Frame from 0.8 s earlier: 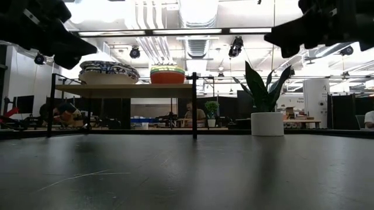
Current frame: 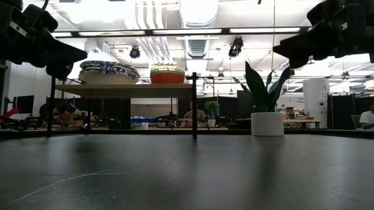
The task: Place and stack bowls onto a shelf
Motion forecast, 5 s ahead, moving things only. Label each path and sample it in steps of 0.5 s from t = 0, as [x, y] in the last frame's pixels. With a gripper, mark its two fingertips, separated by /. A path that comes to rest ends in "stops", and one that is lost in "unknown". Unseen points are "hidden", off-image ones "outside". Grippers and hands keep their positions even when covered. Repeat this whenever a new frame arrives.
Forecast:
right gripper: [273, 50]/[293, 67] [283, 55]/[300, 74] [287, 53]/[303, 72] [291, 51]/[307, 69] [292, 51]/[309, 69] [292, 52]/[309, 71] stops

